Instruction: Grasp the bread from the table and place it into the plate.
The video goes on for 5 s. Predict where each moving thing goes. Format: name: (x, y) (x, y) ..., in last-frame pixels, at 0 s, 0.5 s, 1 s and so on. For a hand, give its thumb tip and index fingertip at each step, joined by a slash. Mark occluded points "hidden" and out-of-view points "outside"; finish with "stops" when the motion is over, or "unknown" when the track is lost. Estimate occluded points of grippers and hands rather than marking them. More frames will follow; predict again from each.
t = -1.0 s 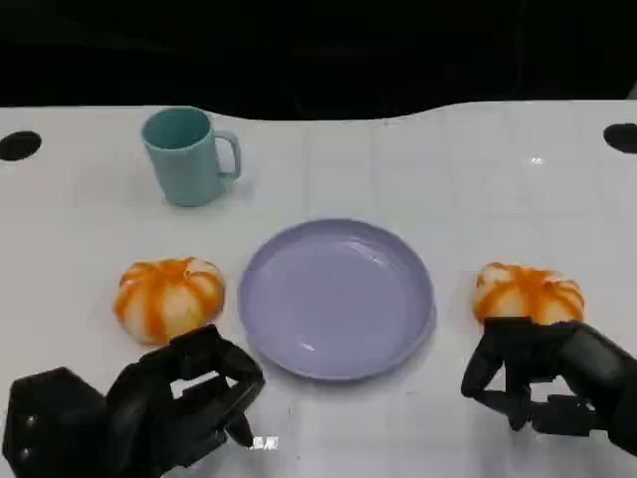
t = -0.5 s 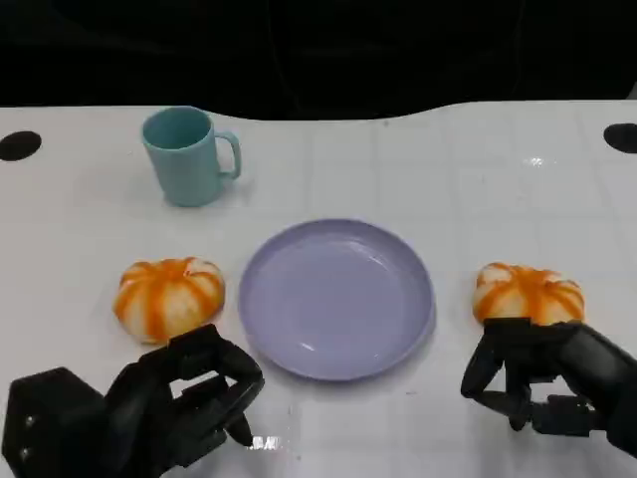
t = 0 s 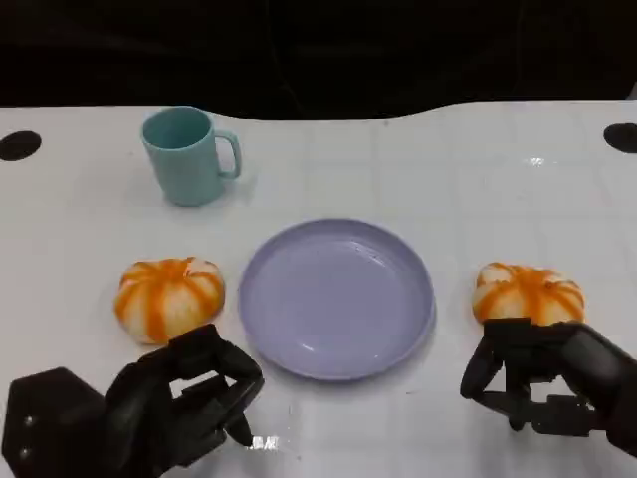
orange striped bread roll: (527, 307) (527, 307) (527, 307) (527, 307) (527, 307) (525, 303) (522, 298) (519, 282) (517, 266) (499, 237) (438, 233)
right robot hand: (472, 396)/(466, 393) (483, 374)/(456, 334) (503, 362)/(465, 284) (524, 360)/(476, 265) (542, 359)/(479, 264) (535, 346)/(478, 264) (523, 330)/(476, 263) (516, 310)/(477, 254) (511, 296)/(481, 243) (489, 279)/(468, 225) (438, 282)/(412, 228)

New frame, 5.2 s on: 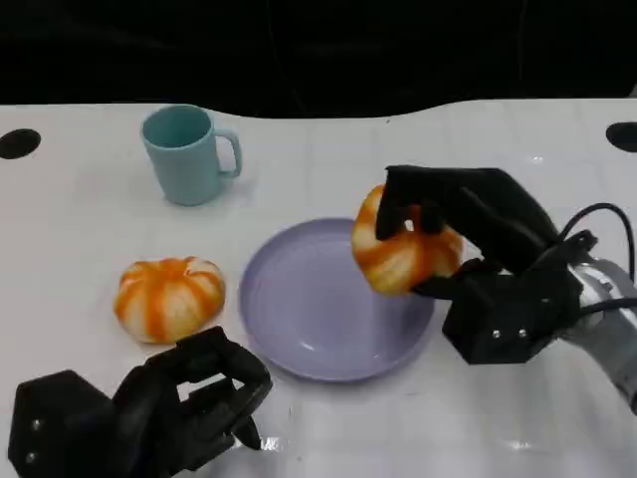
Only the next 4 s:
orange striped bread roll: (406, 239) (377, 267) (338, 293) (312, 312) (310, 319) stops
right robot hand: (412, 289)/(381, 236) (383, 314)/(348, 263) (355, 321)/(315, 261) (350, 310)/(306, 234) (376, 319)/(334, 240) (415, 338)/(374, 259) (487, 376)/(450, 369) (523, 403)/(507, 416) (520, 407)/(506, 418)

